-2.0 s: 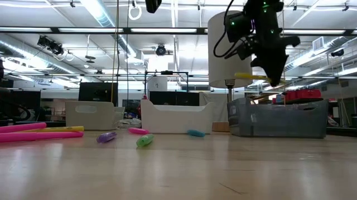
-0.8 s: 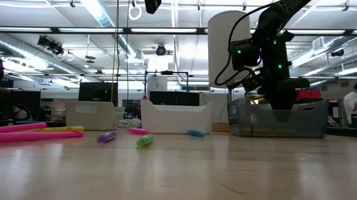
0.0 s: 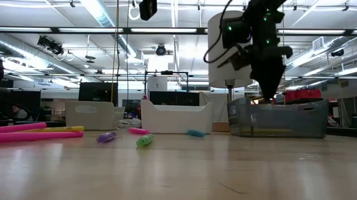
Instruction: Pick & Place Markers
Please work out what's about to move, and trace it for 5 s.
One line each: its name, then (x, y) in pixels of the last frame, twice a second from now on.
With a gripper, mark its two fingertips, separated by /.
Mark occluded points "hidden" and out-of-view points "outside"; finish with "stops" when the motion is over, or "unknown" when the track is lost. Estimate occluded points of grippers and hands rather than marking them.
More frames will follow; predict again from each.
robot's left gripper: outside (159, 20)/(161, 8) (109, 47)/(110, 37) (68, 59)/(67, 51) (58, 61)/(58, 56) (49, 59)/(55, 55) (25, 52)/(34, 49) (15, 72)/(25, 72) (6, 98)/(14, 103) outside/(8, 129) outside/(0, 141)
robot's right gripper: (271, 99)/(268, 100) (258, 77)/(256, 80) (260, 75)/(258, 78) (261, 74)/(259, 77) (259, 74)/(257, 77) (257, 74)/(254, 77) (256, 74)/(254, 77) (254, 73)/(252, 77) (254, 73)/(251, 77) (254, 73)/(252, 77) (255, 71)/(253, 75)

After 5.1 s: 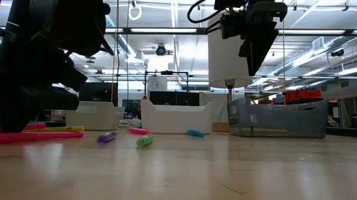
pink marker: (8, 129) (8, 114) (15, 91) (44, 52) (74, 20) (100, 6) (120, 10) (129, 10) (147, 5) (145, 2) (141, 1)
robot's left gripper: outside outside (12, 97)/(14, 98) (57, 59)/(57, 58) (93, 19)/(91, 17) (120, 4)/(117, 3) (140, 4)/(139, 3) (148, 0)/outside outside outside outside
robot's right gripper: (255, 70)/(252, 74) (255, 69)/(253, 74) (255, 69)/(253, 74) (255, 51)/(256, 61) (231, 15)/(237, 30) outside outside outside outside outside outside

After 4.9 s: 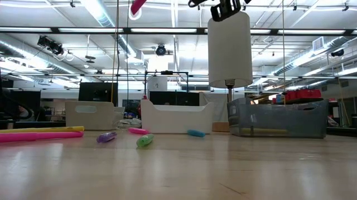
pink marker: (141, 1) hidden hidden hidden (185, 15) (206, 32) (228, 49) (242, 62) (250, 72) (259, 89) (267, 116)
robot's right gripper: outside outside outside outside outside (249, 37)/(249, 37) (269, 63)/(269, 63) (273, 61)/(273, 61) (275, 66)/(275, 66) (286, 91)/(286, 91) (290, 111)/(290, 111)

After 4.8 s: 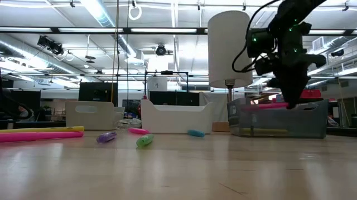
pink marker: (264, 106) (270, 131) stops
robot's left gripper: outside outside outside outside outside (120, 8)/(118, 2) (102, 37)/(92, 29) (85, 75)/(74, 74) (67, 93)/(55, 89) (53, 125)/(39, 126) (47, 137)/(32, 138)
robot's right gripper: (291, 107)/(291, 107) (292, 110)/(288, 111) (289, 100)/(285, 103) (245, 48)/(243, 55) outside outside outside outside outside outside outside

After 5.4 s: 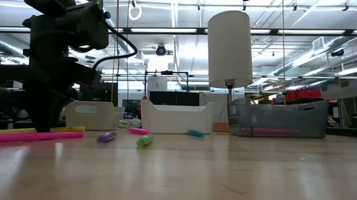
yellow marker: (40, 131) (51, 107) (77, 58) (106, 36) (136, 14) hidden hidden hidden hidden hidden (176, 1)
robot's left gripper: (43, 137)/(39, 138) (50, 120)/(48, 120) (89, 59)/(88, 58) (125, 14)/(124, 13) (144, 6)/(144, 7) outside outside outside outside outside outside

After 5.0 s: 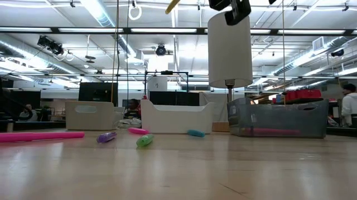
yellow marker: (176, 1) (192, 0) (240, 41) (269, 65) (270, 68) (265, 76) (267, 89) (270, 103) (271, 117) (272, 131) (272, 131)
robot's right gripper: outside outside (263, 43)/(263, 43) (297, 70)/(297, 70) (295, 72)/(295, 73) (285, 78)/(285, 78) (280, 80)/(280, 80) (290, 106)/(290, 106) (292, 117)/(292, 117) (293, 117)/(287, 117) (268, 97)/(265, 99)

